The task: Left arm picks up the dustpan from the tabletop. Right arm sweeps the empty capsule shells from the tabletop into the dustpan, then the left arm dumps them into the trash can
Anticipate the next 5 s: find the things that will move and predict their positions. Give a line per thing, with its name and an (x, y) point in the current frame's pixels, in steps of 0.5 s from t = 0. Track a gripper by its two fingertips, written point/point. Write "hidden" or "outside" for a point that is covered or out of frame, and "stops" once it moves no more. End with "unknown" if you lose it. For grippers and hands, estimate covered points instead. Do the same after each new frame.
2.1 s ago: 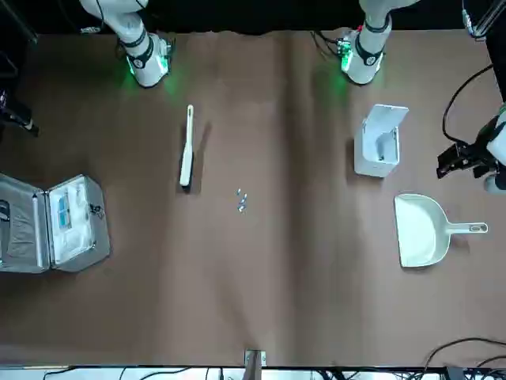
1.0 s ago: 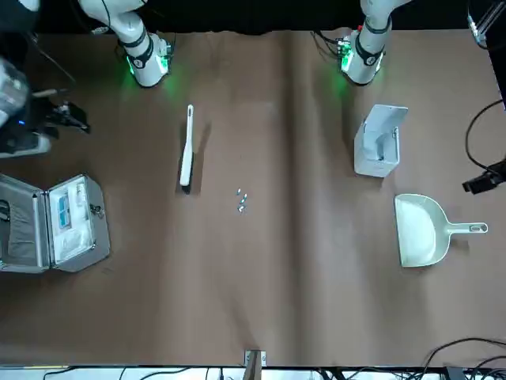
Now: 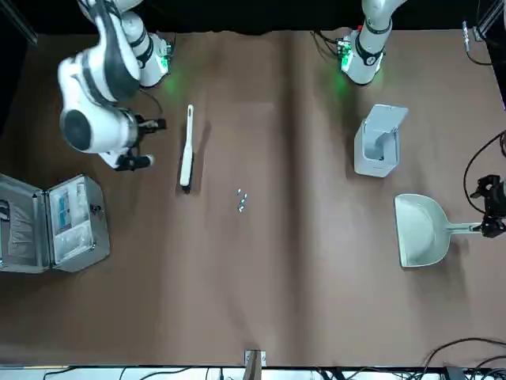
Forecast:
pale green dustpan: (429, 230) (429, 230) (429, 230) (429, 230) (427, 230) (422, 227) (416, 224) (399, 219) (367, 212) (336, 205) (325, 201)
left gripper: (165, 121)/(164, 128) (185, 135)/(178, 139) (196, 136)/(184, 138) (197, 135)/(184, 136) (197, 136)/(184, 138) stops
right gripper: (471, 197)/(474, 230) (471, 208)/(474, 233) (469, 217)/(471, 236) (468, 221)/(469, 234) (466, 223)/(466, 232) (463, 224)/(462, 233) (459, 226)/(458, 234) (441, 223)/(440, 231) (406, 214)/(405, 223) (372, 206)/(370, 214) (358, 202)/(357, 209)

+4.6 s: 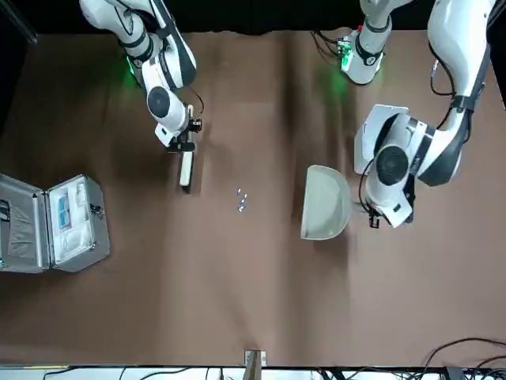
pale green dustpan: (332, 203) (323, 201) (313, 198) (300, 195) (287, 194) (279, 196) (277, 197) (276, 199) stops
white hand brush: (187, 152) (189, 153) (190, 155) (192, 164) (200, 173) (214, 177) (222, 181) (229, 185) (237, 188) (243, 185) (250, 183)
blue and white capsule shells: (242, 201) (242, 201) (242, 201) (242, 201) (242, 201) (242, 201) (242, 201) (242, 201) (243, 201) (248, 202) (254, 202)
left gripper: (193, 135)/(186, 135) (193, 135)/(186, 135) (194, 136)/(187, 136) (197, 145)/(190, 145) (206, 154)/(198, 153) (219, 156)/(212, 155) (228, 161)/(221, 160) (236, 166)/(229, 165) (245, 170)/(237, 168) (251, 168)/(244, 167) (258, 166)/(251, 165)
right gripper: (367, 204)/(365, 212) (356, 201)/(355, 208) (344, 197)/(344, 204) (331, 193)/(330, 200) (317, 191)/(316, 198) (308, 192)/(307, 199) (306, 194)/(306, 201) (305, 195)/(304, 202) stops

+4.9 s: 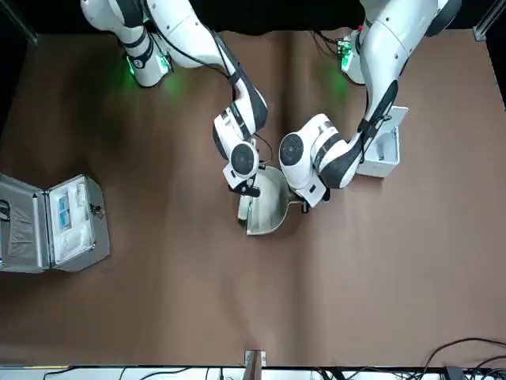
white hand brush: (248, 184) (256, 182) (263, 180) (266, 182) (267, 184) (267, 183) (259, 182) (231, 186) (198, 191) (207, 190) (250, 188)
blue and white capsule shells: (252, 202) (259, 202) (266, 203) stops
left gripper: (256, 167)/(249, 165) (262, 164)/(255, 163) (269, 161)/(262, 161) (272, 163)/(265, 162) (275, 165)/(267, 163) (274, 164)/(267, 162) (264, 159)/(257, 158) (237, 159)/(230, 158) (206, 161)/(198, 160) (214, 161)/(207, 159) (256, 161)/(249, 159)

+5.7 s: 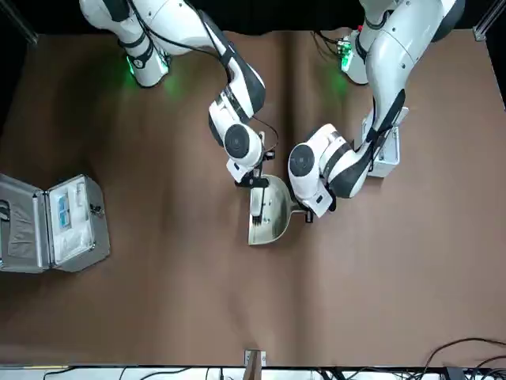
pale green dustpan: (275, 210) (275, 211) (274, 210) (275, 210) (276, 212) (275, 211) (276, 205) (287, 200) (314, 202) (351, 201) (392, 189)
white hand brush: (259, 182) (265, 169) (263, 159) (262, 152) (256, 152) (234, 160) (195, 172) (175, 163) (176, 152) (179, 151) (182, 152)
blue and white capsule shells: (267, 207) (267, 207) (267, 207) (267, 207) (268, 208) (269, 207) (275, 204) (291, 203) (318, 208) (353, 207) (392, 197)
left gripper: (264, 159)/(257, 158) (269, 149)/(262, 148) (267, 140)/(260, 140) (266, 134)/(259, 134) (260, 133)/(253, 133) (238, 141)/(231, 141) (198, 152)/(191, 152) (178, 144)/(170, 144) (178, 134)/(171, 134) (182, 134)/(174, 134) (185, 135)/(178, 135)
right gripper: (307, 205)/(306, 212) (307, 205)/(306, 212) (307, 205)/(306, 212) (307, 205)/(306, 212) (308, 207)/(307, 214) (311, 208)/(310, 215) (316, 208)/(315, 216) (329, 209)/(327, 218) (357, 215)/(355, 223) (394, 216)/(390, 225) (434, 209)/(429, 218)

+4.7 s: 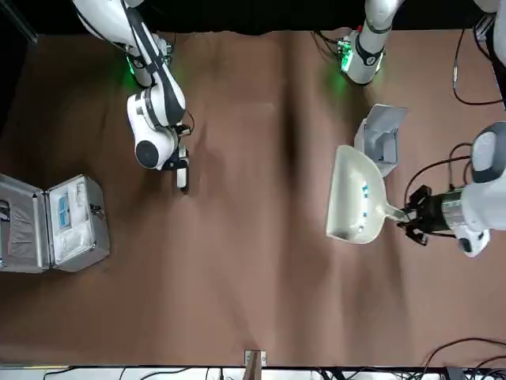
pale green dustpan: (363, 198) (405, 186) (422, 184) (422, 192) (423, 183) (420, 186) (417, 182) stops
blue and white capsule shells: (364, 203) (404, 194) (421, 193) (422, 201) (423, 192) (421, 196) (422, 193) (422, 191) (424, 188) (421, 184) (422, 179)
left gripper: (184, 135)/(177, 135) (186, 135)/(179, 135) (187, 134)/(179, 134) (189, 134)/(177, 137) (168, 147)/(164, 154) (106, 166)/(103, 173) (60, 154)/(58, 161) (41, 128)/(38, 135) (57, 144)/(55, 151) (64, 140)/(61, 147) (68, 141)/(66, 148)
right gripper: (406, 215)/(402, 224) (447, 207)/(442, 216) (468, 206)/(463, 215) (467, 212)/(462, 222) (466, 205)/(461, 215) (464, 206)/(460, 216) (466, 200)/(462, 211) (468, 196)/(463, 208) (473, 194)/(469, 206) (471, 193)/(467, 205) (473, 189)/(469, 200)

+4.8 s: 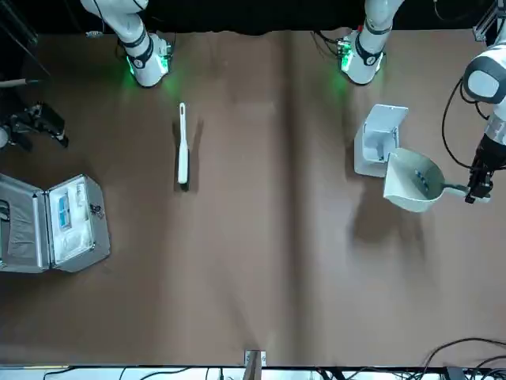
pale green dustpan: (421, 181) (421, 180) (421, 178) (420, 176) (417, 176) (416, 174) (418, 172) (426, 170) (429, 167) (428, 160) (420, 162)
blue and white capsule shells: (422, 180) (421, 177) (420, 173) (417, 168) (409, 163) (405, 159) (408, 158) (414, 156) (419, 153) (417, 146) (408, 147)
left gripper: (68, 140)/(66, 147) (69, 141)/(67, 148) (69, 142)/(67, 149) (67, 140)/(65, 147) (65, 139)/(62, 146) (62, 142)/(59, 149) stops
right gripper: (473, 190)/(469, 202) (474, 186)/(470, 198) (474, 182)/(470, 194) (473, 179)/(470, 191) (471, 177)/(467, 189) (469, 175)/(466, 188) (471, 173)/(469, 186) (480, 168)/(478, 182) (485, 164)/(483, 177) (483, 155)/(481, 169) (474, 156)/(473, 169)

